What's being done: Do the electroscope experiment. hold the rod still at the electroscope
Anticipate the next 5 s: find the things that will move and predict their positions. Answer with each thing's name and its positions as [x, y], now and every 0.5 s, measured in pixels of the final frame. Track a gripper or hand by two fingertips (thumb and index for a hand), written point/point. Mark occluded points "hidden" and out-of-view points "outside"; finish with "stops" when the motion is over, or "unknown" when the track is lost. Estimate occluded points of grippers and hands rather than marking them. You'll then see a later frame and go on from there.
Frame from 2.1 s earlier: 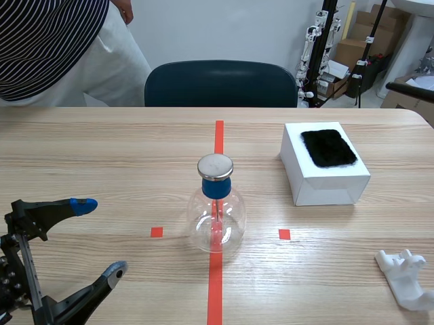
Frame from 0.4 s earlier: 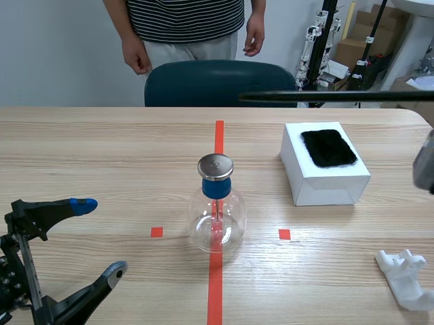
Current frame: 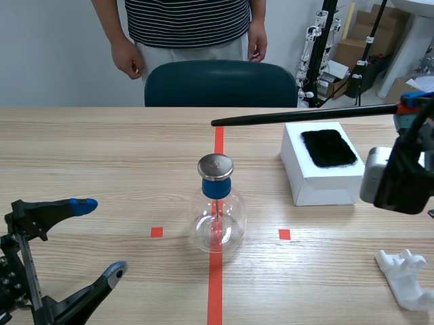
black rod: [315, 115] [309, 131] [311, 140] [311, 140] [311, 140] [311, 140] [311, 140] [311, 140] [311, 140] [321, 126] [352, 91]
hand on the left: [142, 72]/[136, 77] [147, 77]/[142, 82] [131, 89]/[126, 93] [172, 109]/[168, 125] [212, 130]/[210, 156] [183, 89]/[180, 105] [153, 49]/[150, 54] [101, 57]/[97, 59] [42, 77]/[39, 79] [7, 89]/[3, 91] outside
hand on the right: [250, 58]/[253, 62] [273, 56]/[274, 61] [268, 58]/[269, 62] [263, 48]/[266, 52] [259, 38]/[262, 43] [264, 49]/[267, 53] [268, 59]/[272, 64] [231, 63]/[236, 66] [183, 66]/[189, 66] [122, 73]/[128, 74] [64, 86]/[68, 90]
robot's right gripper: [399, 114]/[403, 105] [393, 124]/[395, 115] [392, 130]/[394, 122] [392, 130]/[394, 122] [392, 130]/[394, 122] [392, 130]/[394, 121] [392, 130]/[394, 121] [392, 130]/[394, 121] [392, 130]/[394, 121] [393, 129]/[395, 121] outside

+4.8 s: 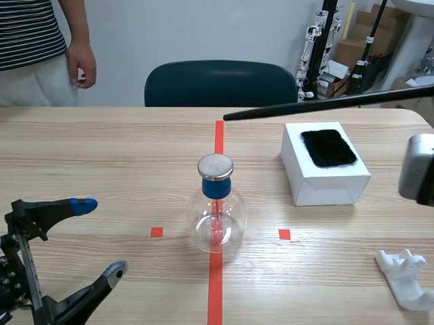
black rod: [336, 104] [376, 72] [379, 158] [376, 232] [373, 259] [373, 259] [373, 259] [373, 258] [373, 258] [373, 258] [371, 262]
hand on the right: [74, 83]/[78, 86] [49, 92]/[53, 97] outside outside outside outside outside outside outside outside outside

